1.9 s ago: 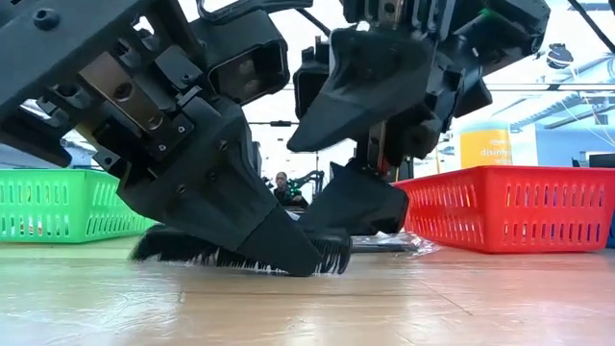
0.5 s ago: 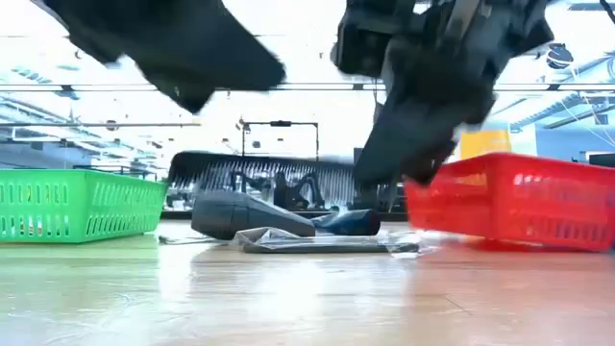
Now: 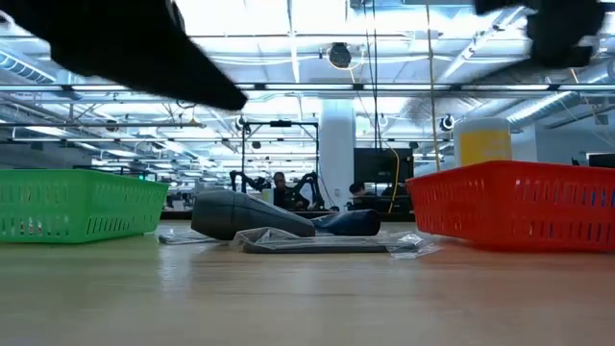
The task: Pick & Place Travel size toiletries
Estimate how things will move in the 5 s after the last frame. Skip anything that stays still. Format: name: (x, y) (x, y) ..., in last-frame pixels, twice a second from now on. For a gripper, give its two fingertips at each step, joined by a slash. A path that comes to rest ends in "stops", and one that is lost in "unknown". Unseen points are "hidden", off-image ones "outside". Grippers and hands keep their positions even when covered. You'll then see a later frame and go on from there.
black comb: (533, 67) (522, 138) hidden hidden hidden hidden hidden hidden hidden hidden hidden
dark blue bottle: (344, 224) (344, 224) (344, 224) (344, 224) (344, 224) (344, 224) (344, 224) (341, 222) (300, 168) (289, 147) (288, 138)
red plastic basket: (519, 206) (519, 206) (511, 207) (504, 209) stops
robot's left gripper: (247, 102)/(246, 101) (235, 142)/(235, 142) (206, 182)/(206, 183) (202, 181)/(202, 182) (233, 168)/(234, 169) (239, 154)/(240, 153) (229, 145)/(230, 145) (226, 148)/(228, 149) (187, 121)/(188, 122) (237, 111)/(247, 104) (265, 127)/(282, 98)
robot's right gripper: (539, 52)/(539, 53) (540, 122)/(541, 123) (492, 157)/(499, 161) (464, 84)/(485, 113) (384, 10)/(383, 29) (325, 107)/(331, 113) (321, 177)/(334, 177) (339, 217)/(345, 215) (308, 161)/(309, 159) (297, 158)/(298, 155) (293, 140)/(295, 137)

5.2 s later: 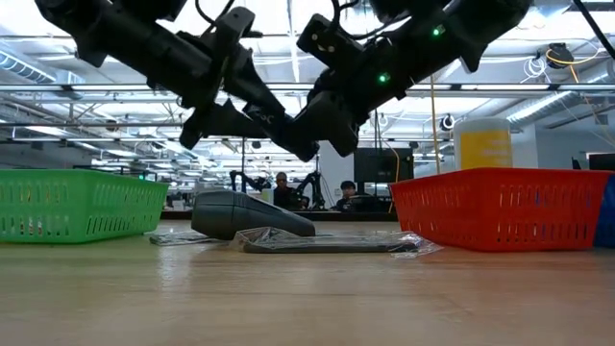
dark blue bottle: (282, 132) (283, 136) (229, 111) hidden hidden hidden hidden hidden hidden hidden hidden
small whitish plastic packet: (189, 238) (189, 238) (189, 238) (189, 238) (189, 238) (189, 238) (189, 238) (189, 238) hidden (285, 155) (285, 155)
robot's left gripper: (272, 131)/(285, 109) (279, 127)/(281, 124) (231, 107)/(231, 106) outside outside outside (128, 159)/(121, 149) (242, 118)/(250, 104) (235, 139)/(245, 128) (257, 141)/(273, 121) (279, 158)/(291, 138)
robot's right gripper: (287, 130)/(289, 127) (284, 139)/(288, 133) (296, 152)/(304, 134) (276, 127)/(287, 112) (276, 124)/(286, 110) (277, 126)/(287, 112) (277, 145)/(291, 152) (267, 194)/(276, 198) (284, 209)/(286, 208) (291, 158)/(293, 155) (290, 157)/(292, 154)

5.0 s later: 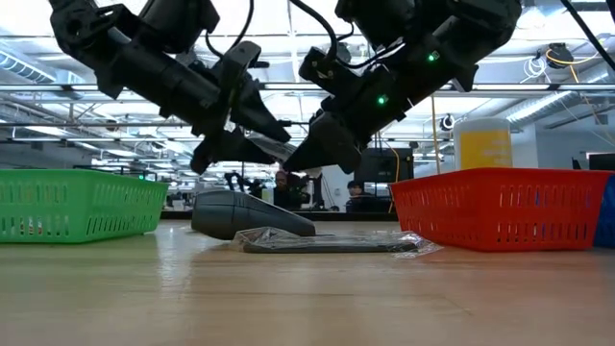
small whitish plastic packet: (285, 155) (276, 146) (160, 132) hidden hidden hidden hidden hidden hidden hidden hidden
gray bottle: (250, 216) (250, 216) (250, 216) (250, 216) (250, 216) (250, 216) (250, 216) (261, 187) (409, 122) (609, 160) hidden
robot's left gripper: (279, 158)/(291, 138) (286, 145)/(287, 143) (181, 108)/(181, 106) (63, 163)/(64, 160) (87, 184)/(91, 173) (184, 140)/(189, 131) (232, 133)/(237, 126) (237, 136)/(243, 131) stops
robot's right gripper: (290, 157)/(292, 154) (297, 168)/(301, 160) (304, 142)/(311, 131) (311, 139)/(318, 129) (311, 140)/(319, 131) (304, 127)/(303, 136) (255, 178)/(254, 181) (249, 222)/(248, 216) (398, 127)/(393, 136) outside (613, 184)/outside

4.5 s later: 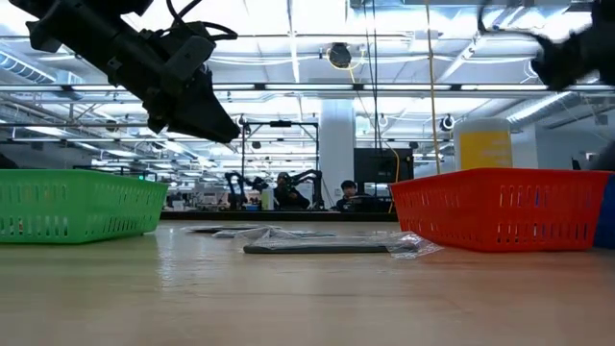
red plastic basket: (501, 210) (491, 209) (482, 209) (475, 209) (475, 209) (475, 209) (475, 209) (475, 209) (484, 208) (519, 208) (519, 208)
blue plastic basket: (609, 211) (605, 210) (600, 209) (597, 208) (597, 209) (597, 210) (598, 210) (598, 210) (601, 213) (613, 229) (613, 229)
robot's left gripper: (235, 138)/(241, 133) (235, 138)/(241, 133) (235, 138)/(241, 133) (235, 138)/(241, 133) (235, 138)/(241, 133) (235, 138)/(241, 133) (245, 118)/(250, 112) (283, 157)/(279, 154) (283, 175)/(282, 169) (279, 168)/(279, 163) (296, 189)/(289, 198)
robot's right gripper: outside (613, 184)/outside (552, 133)/(569, 149) (535, 124)/(539, 144) (548, 158)/(553, 160) (513, 93)/(513, 94) (397, 66)/(394, 75) (382, 118)/(364, 131) (335, 181)/(341, 182) (375, 181)/(381, 180) (353, 118)/(355, 121)

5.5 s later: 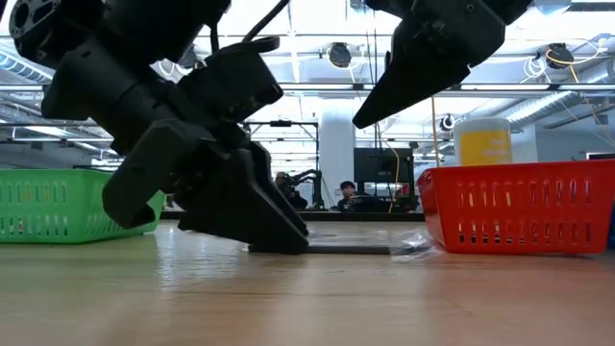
black comb in clear wrapper: (338, 246) (322, 241) hidden hidden (354, 117) (454, 121) (533, 125) hidden hidden hidden hidden
robot's left gripper: (294, 253)/(287, 267) (278, 267)/(278, 267) (266, 163)/(266, 163) (310, 103)/(310, 103) (314, 103)/(314, 103) (316, 79)/(318, 67) (282, 108)/(290, 106) (275, 118)/(279, 119) (262, 130)/(266, 131) (259, 193)/(246, 196) (252, 238)/(236, 242)
robot's right gripper: (356, 116)/(357, 117) (357, 116)/(357, 117) (375, 87)/(372, 90) (391, 82)/(374, 77) (364, 135)/(349, 115) (408, 91)/(406, 90) (537, 112)/(538, 112) (477, 125)/(486, 138) (370, 88)/(372, 101) (361, 68)/(355, 85) (365, 68)/(357, 83)

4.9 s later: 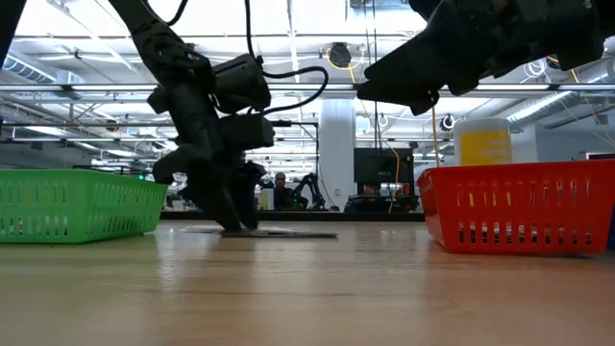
flat clear toiletry packet: (231, 229) (261, 226) (261, 225) (285, 226) (328, 227) (344, 225) (360, 222) (391, 189) (448, 125) (500, 91) hidden
slim gray wrapped packet: (279, 235) (295, 234) stops
robot's left gripper: (254, 232)/(237, 237) (252, 235)/(248, 236) (263, 193)/(264, 193) (266, 227)/(267, 227) (325, 176)/(325, 176) (317, 225)/(317, 225) (327, 257)/(327, 257) (318, 240)/(318, 240) (298, 187)/(299, 188) stops
robot's right gripper: (364, 67)/(357, 83) (366, 74)/(359, 88) (368, 81)/(361, 94) (345, 128)/(349, 140) (366, 172)/(374, 186) (344, 198)/(353, 215) (349, 210)/(355, 228) (367, 203)/(367, 204) (412, 105)/(412, 106) (466, 109)/(466, 110) (460, 133)/(479, 151)

